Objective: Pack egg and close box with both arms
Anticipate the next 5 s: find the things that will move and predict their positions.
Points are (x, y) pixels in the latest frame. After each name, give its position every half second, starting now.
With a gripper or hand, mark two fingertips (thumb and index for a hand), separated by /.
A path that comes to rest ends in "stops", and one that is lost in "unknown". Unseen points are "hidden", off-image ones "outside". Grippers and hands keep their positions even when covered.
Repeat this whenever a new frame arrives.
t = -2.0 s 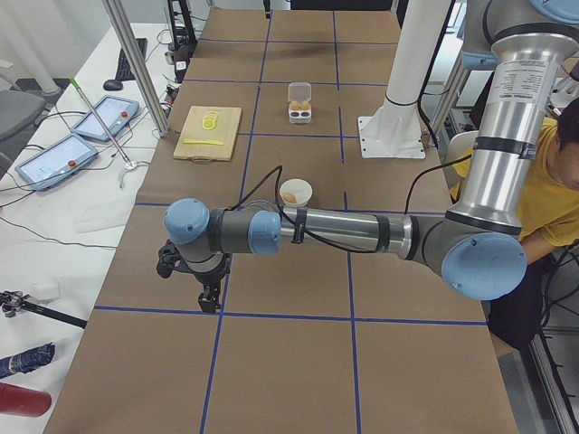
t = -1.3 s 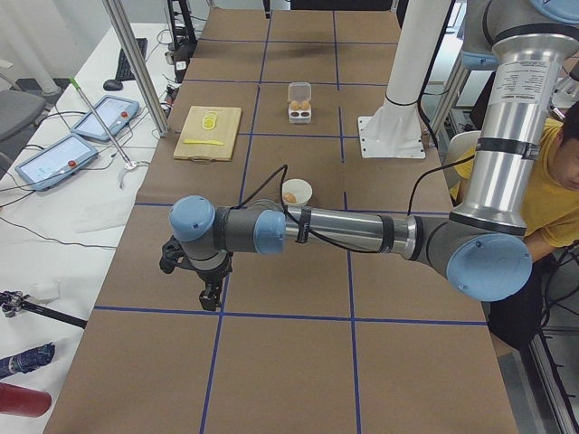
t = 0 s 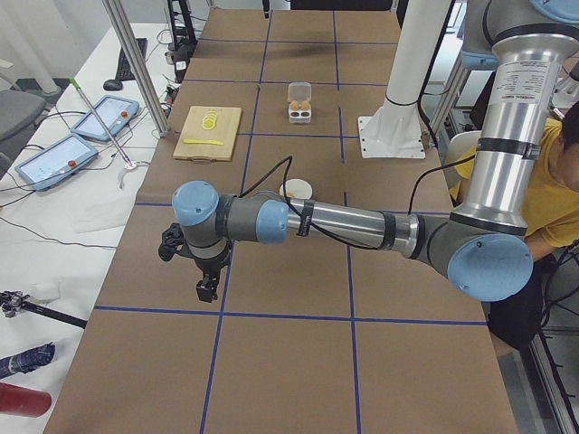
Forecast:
robot's left gripper: (214, 297)/(226, 266) (213, 294)/(226, 263) (215, 271)/(229, 242) (222, 242)/(241, 219) (238, 211)/(257, 195) (258, 200)/(277, 186) (281, 195)/(296, 183) (289, 197)/(301, 187) stops
robot's right gripper: (267, 20)/(266, 13) (268, 20)/(266, 13) (271, 22)/(268, 15) (272, 24)/(270, 18) (273, 26)/(270, 19) (273, 27)/(270, 21) (274, 29)/(271, 23) stops

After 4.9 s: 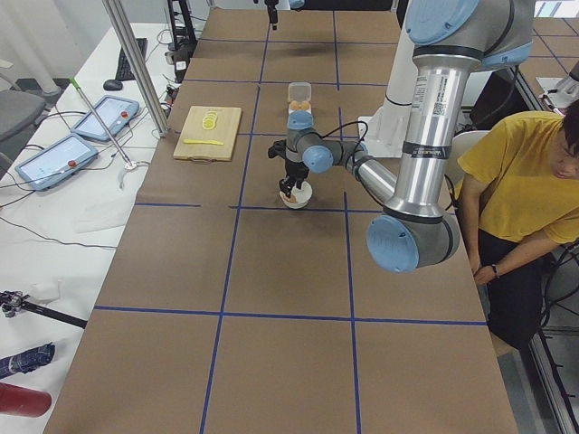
brown egg: (289, 197) (289, 197) (289, 197) (291, 197) (293, 197) (293, 197) (291, 189) (288, 180) (280, 154) (280, 135) (288, 119)
robot's left gripper: (288, 197)/(298, 189) (288, 198)/(298, 190) (288, 199)/(298, 191) (288, 200)/(298, 192) (288, 201)/(298, 193) (288, 200)/(297, 193) (288, 200)/(296, 194) (284, 187)/(292, 181) (273, 157)/(280, 151) (277, 135)/(284, 130) (285, 115)/(292, 109)

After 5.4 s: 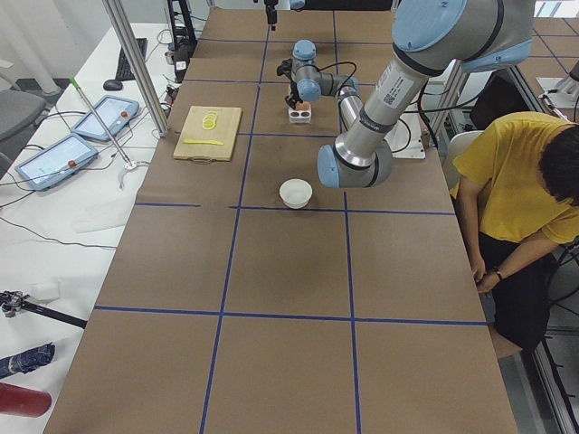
brown egg: (295, 106) (299, 107) (304, 109) (305, 111) (305, 112) hidden hidden hidden hidden (305, 113) (305, 113)
hand on the left: (484, 275)/(478, 282) (481, 269)/(475, 277) (478, 263)/(472, 271) (478, 261)/(472, 269) (481, 260)/(473, 269) (481, 261)/(473, 270) (481, 263)/(473, 272) stops
hand on the right: (480, 282)/(477, 290) (478, 275)/(474, 283) (475, 268)/(471, 277) (475, 266)/(471, 275) (476, 267)/(472, 276) (476, 269)/(472, 278) (476, 271)/(472, 280) stops
robot's left gripper: (293, 109)/(300, 104) (297, 109)/(304, 104) (302, 111)/(308, 105) (303, 111)/(309, 106) (299, 112)/(312, 102) (293, 111)/(306, 100) (268, 130)/(280, 118) (237, 154)/(252, 142) (221, 174)/(239, 162) stops
robot's right gripper: (274, 32)/(270, 26) (274, 32)/(270, 26) (274, 32)/(270, 26) (273, 32)/(270, 25) (273, 32)/(270, 25) (273, 32)/(270, 25) (273, 37)/(271, 31) (279, 59)/(280, 54) (288, 84)/(288, 83) (293, 96)/(293, 96) (286, 89)/(286, 89)

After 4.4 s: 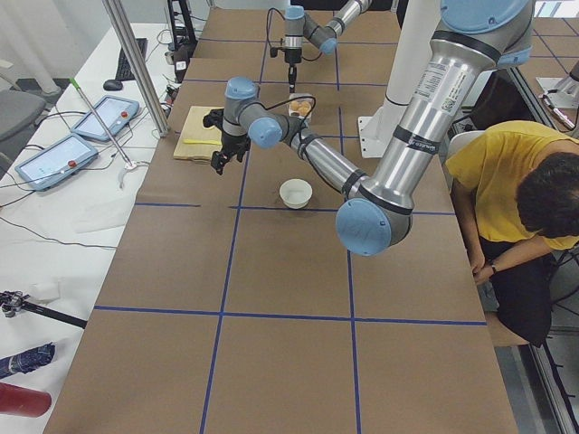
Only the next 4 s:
robot's left gripper: (220, 174)/(238, 163) (219, 175)/(237, 164) (208, 199)/(229, 185) (201, 234)/(221, 214) (190, 288)/(212, 262) (207, 311)/(225, 281) (215, 310)/(229, 280) (218, 296)/(233, 267) (230, 302)/(242, 272)
robot's right gripper: (292, 94)/(292, 94) (288, 92)/(288, 92) (268, 66)/(270, 65) (265, 39)/(268, 35) (272, 22)/(273, 17) (277, 20)/(276, 12) stops

